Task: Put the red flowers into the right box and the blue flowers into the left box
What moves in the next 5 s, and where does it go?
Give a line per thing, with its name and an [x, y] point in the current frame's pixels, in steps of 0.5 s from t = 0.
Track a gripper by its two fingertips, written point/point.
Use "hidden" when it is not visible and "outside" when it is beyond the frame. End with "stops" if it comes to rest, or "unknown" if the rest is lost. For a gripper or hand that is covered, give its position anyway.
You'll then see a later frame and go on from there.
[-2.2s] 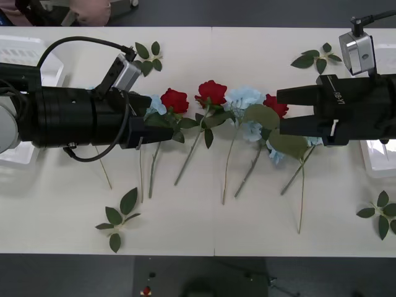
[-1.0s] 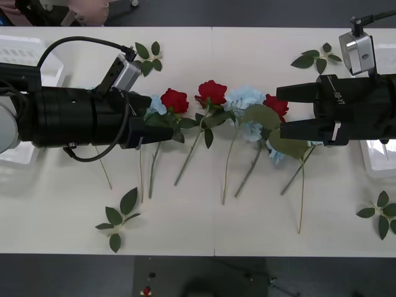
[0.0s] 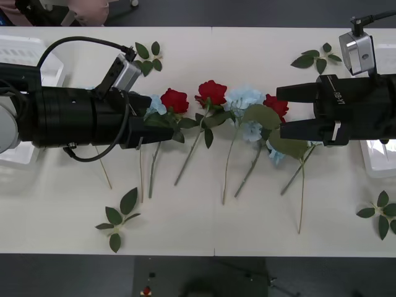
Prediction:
blue hydrangea flower: [81, 121] [81, 121] [81, 121] [81, 121] [81, 121] [81, 121] [80, 122] [82, 121] [29, 74] [4, 82] [7, 102]
red rose: [322, 135] [322, 135] [322, 135] [322, 135] [322, 135] [322, 135] [322, 135] [322, 136] [319, 125] [362, 68] hidden
robot's left gripper: [170, 131]/[151, 104] [170, 131]/[151, 104] [170, 133]/[152, 105] [123, 126]/[106, 119] [74, 127]/[48, 136] [101, 122]/[74, 135] [109, 130]/[87, 138] [98, 134]/[98, 134] [8, 86]/[8, 85] outside outside
robot's right gripper: [280, 126]/[276, 94] [280, 126]/[276, 94] [279, 128]/[276, 97] [306, 110]/[300, 123] [337, 91]/[360, 122] [330, 99]/[354, 125] [322, 109]/[346, 132] [325, 129]/[336, 138] [322, 128]/[322, 128] [374, 64]/[375, 64] outside

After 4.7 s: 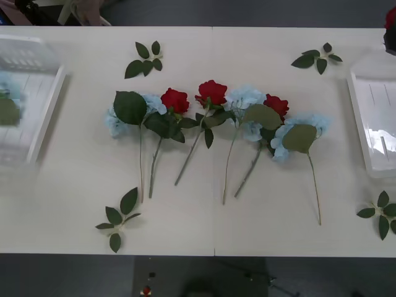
blue hydrangea flower: [139, 125] [139, 125] [140, 125] [142, 126] [136, 118] [74, 78] [35, 82] [11, 114] [19, 123] stops
blue hydrangea flower: [301, 148] [301, 148] [301, 148] [301, 148] [301, 148] [301, 148] [298, 147] [293, 144] [282, 73] [223, 34] [189, 23]
red rose: [392, 34] hidden hidden [381, 86] [381, 87] [381, 87] [381, 87] [381, 87] hidden [381, 87] [381, 87]
robot's left gripper: outside [40, 87]/[5, 80] [129, 113]/[102, 119] [153, 128]/[127, 129] [140, 122]/[136, 121] [109, 97]/[108, 97] outside outside [32, 109]/outside [82, 62]/[53, 56] [142, 92]/[128, 87]
robot's right gripper: outside outside [389, 78]/outside [347, 99]/[373, 90] [325, 154]/[347, 149] [311, 166]/[333, 156] [289, 168]/[306, 159] [295, 157]/[295, 157] [279, 96]/[279, 95] [222, 56]/[222, 56] [183, 33]/[183, 33]

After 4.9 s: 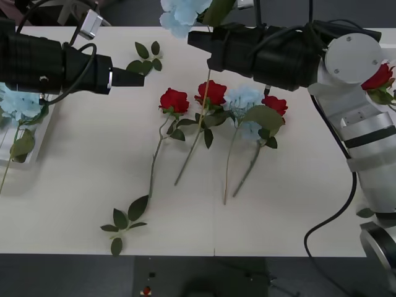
blue hydrangea flower: [244, 124] [244, 124] [244, 124] [244, 124] [244, 124] [244, 124] [244, 124] [243, 124] [246, 121] [252, 114] [281, 93]
blue hydrangea flower: [195, 23] [166, 23] [135, 20] [136, 20] [113, 11] [6, 3] [14, 44] [19, 70] stops
red rose: [265, 133] [265, 133] [265, 133] [265, 133] [265, 133] [265, 133] [265, 133] [265, 133] [267, 129] [271, 119] [302, 84]
robot's left gripper: [141, 80]/[125, 78] [163, 121]/[150, 111] [186, 112]/[177, 106] [179, 106]/[179, 105] [146, 91]/[146, 91] [1, 88]/[1, 88] outside outside [0, 53]/outside [126, 122]/[112, 120] [156, 122]/[141, 120]
robot's right gripper: [190, 34]/[190, 34] [161, 34]/[162, 34] [131, 31]/[132, 31] [131, 31]/[132, 31] [141, 57]/[159, 51] [192, 79]/[206, 85] [276, 126]/[300, 131] [246, 138]/[269, 141] [251, 134]/[272, 136] [268, 120]/[269, 120] [285, 96]/[286, 96]

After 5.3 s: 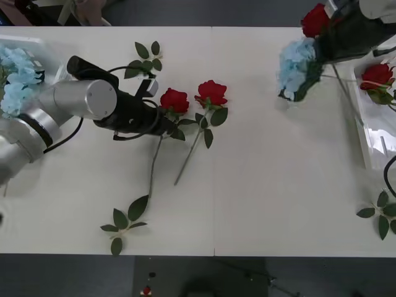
blue hydrangea flower: [308, 74] [329, 96] [329, 110] [329, 116] stops
red rose: [169, 129] [168, 129] [171, 119] [191, 93] [222, 56] [241, 34] [241, 34] [241, 34] [238, 33] stops
red rose: [332, 54] [351, 74] [342, 92] [338, 99] stops
robot's left gripper: [175, 127]/[155, 125] [177, 135]/[163, 133] [169, 130]/[168, 130] [191, 54]/[191, 54] outside outside outside outside outside outside outside
robot's right gripper: [324, 59]/[325, 58] [346, 82]/[352, 80] [337, 90]/[360, 84] [337, 78]/[362, 84] [317, 54]/[339, 62] [302, 54]/[313, 53] [287, 61]/[295, 61] [240, 77]/[253, 70] [208, 70]/[218, 65] [209, 64]/[210, 64] [209, 64]/[210, 64]

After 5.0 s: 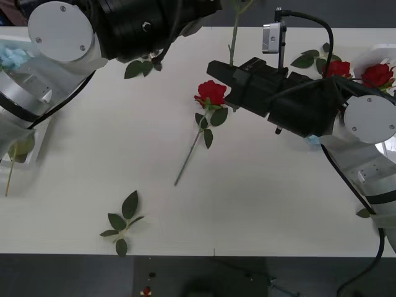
blue hydrangea flower: [329, 116] [329, 116] [329, 116] [329, 116] [329, 116] [329, 116] [329, 116] [329, 117] [327, 119] [321, 119] [310, 120]
red rose: [236, 32] [299, 38] [389, 32] hidden [394, 105] [394, 113] stops
red rose: [205, 120] [205, 120] [205, 120] [205, 120] [208, 121] [214, 123] [217, 86] [204, 50] [202, 38] [233, 31] [253, 28]
red rose: [338, 99] [338, 99] [338, 99] [338, 99] [338, 99] [338, 99] [338, 99] [338, 99] [334, 99] [328, 93] [355, 66]
robot's left gripper: outside [168, 58]/[151, 74] [175, 118]/[152, 119] [203, 118]/[178, 113] [224, 131]/[200, 122] [213, 133]/[211, 132] [212, 114]/[212, 114] [204, 17]/[204, 17] [182, 51]/[182, 50] [237, 26]/[237, 26] [254, 26]/[254, 26]
robot's right gripper: [209, 64]/[210, 64] [278, 84]/[279, 85] outside outside outside [350, 97]/[370, 104] [344, 80]/[365, 86] [330, 92]/[352, 94] [331, 98]/[341, 99] [335, 98]/[335, 98] [332, 68]/[333, 69]

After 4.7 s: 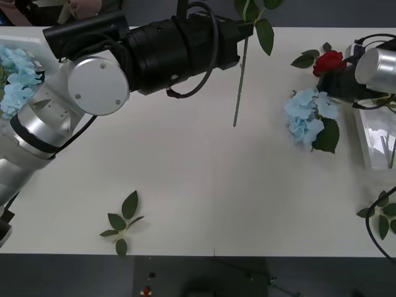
blue hydrangea flower: [318, 118] [305, 121] stops
red rose: [251, 28] [254, 27] [255, 27] [255, 27] [255, 27] [255, 27] [255, 27] [255, 27] [256, 27] [323, 31] hidden
red rose: [326, 90] [375, 50] hidden [392, 88] stops
robot's left gripper: [250, 24]/[250, 24] [255, 22]/[254, 22] [254, 22]/[254, 22] [254, 22]/[254, 22] [254, 22]/[254, 22] [254, 22]/[254, 22] [254, 22]/[254, 22] [254, 22]/[254, 22] [263, 22]/[245, 21] [272, 23]/[238, 21] [219, 64]/[194, 55]
robot's right gripper: [328, 90]/[329, 90] [370, 57]/[371, 58] outside outside [364, 55]/[383, 54] [298, 84]/[311, 85] [244, 85]/[260, 80] [204, 78]/[207, 77] [207, 77]/[207, 77] [261, 90]/[262, 90] outside

